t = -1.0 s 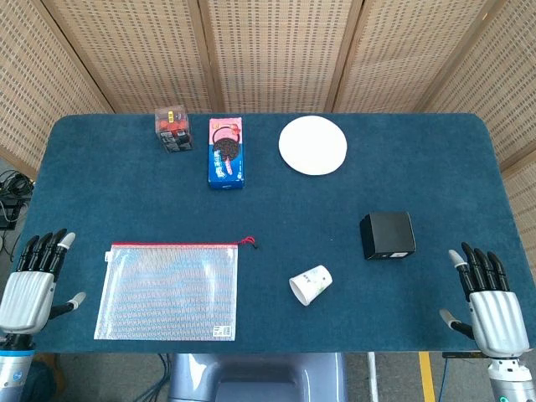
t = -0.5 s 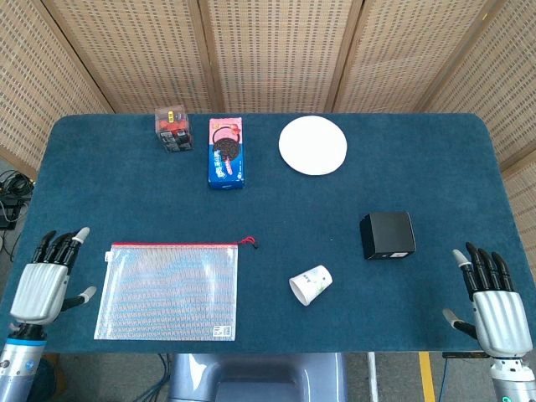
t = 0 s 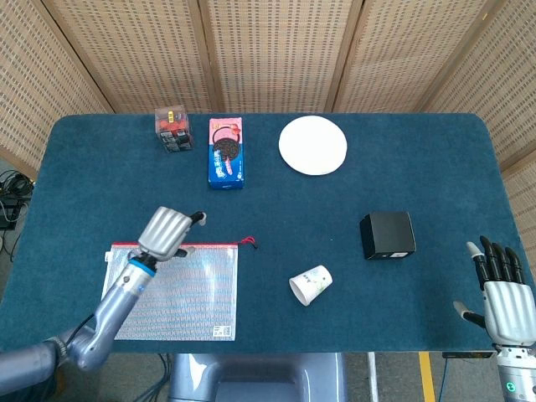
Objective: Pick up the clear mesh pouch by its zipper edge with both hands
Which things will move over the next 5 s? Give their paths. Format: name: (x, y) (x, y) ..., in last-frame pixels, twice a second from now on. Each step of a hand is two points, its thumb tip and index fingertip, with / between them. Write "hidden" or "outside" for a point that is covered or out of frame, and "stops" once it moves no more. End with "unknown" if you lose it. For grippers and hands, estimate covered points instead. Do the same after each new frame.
clear mesh pouch with red zipper: (168, 291) (168, 291) (168, 291) (168, 291) (168, 291) (168, 291) (174, 288) (198, 274) (210, 268) (215, 267) (217, 266)
left robot hand: (193, 250)/(204, 221) (229, 240)/(238, 225) (243, 244)/(250, 232) (250, 248)/(257, 236) (250, 247)/(256, 238) (249, 244)/(255, 235) (246, 233)/(251, 224) (249, 218)/(253, 212) (256, 215)/(260, 209) (262, 215)/(266, 210) (266, 217)/(270, 211)
right robot hand: (456, 303)/(468, 244) (465, 299)/(482, 240) (463, 299)/(480, 239) (466, 297)/(483, 239) (465, 297)/(482, 239) (463, 299)/(479, 239) (433, 283)/(441, 222) (359, 270)/(355, 215) (297, 259)/(295, 218) (268, 249)/(271, 217) (261, 243)/(267, 216)

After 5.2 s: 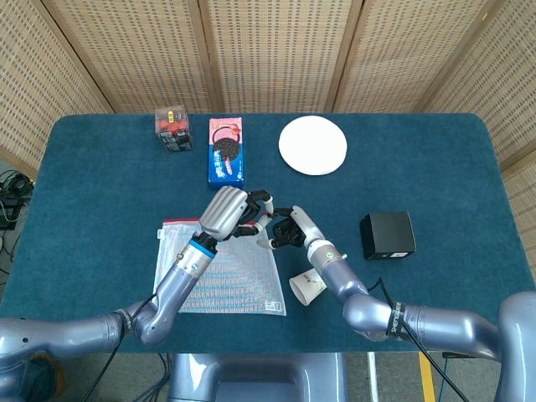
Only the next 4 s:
clear mesh pouch with red zipper: (217, 266) (218, 266) (222, 265) (234, 261) (247, 253) (261, 238) (270, 228) (262, 237) (250, 251)
left robot hand: (266, 218)/(271, 212) (266, 219)/(271, 212) (262, 218)/(266, 211) (244, 214)/(248, 208) (222, 210)/(226, 204) (193, 207)/(197, 202) (172, 206)/(176, 200) (168, 211)/(167, 183) (167, 219)/(158, 158)
right robot hand: (259, 242)/(266, 217) (260, 234)/(265, 219) (263, 232)/(265, 220) (268, 224)/(270, 214) (278, 211)/(280, 201) (302, 197)/(307, 185) (322, 187)/(328, 175) (327, 193)/(341, 166) (328, 203)/(354, 151)

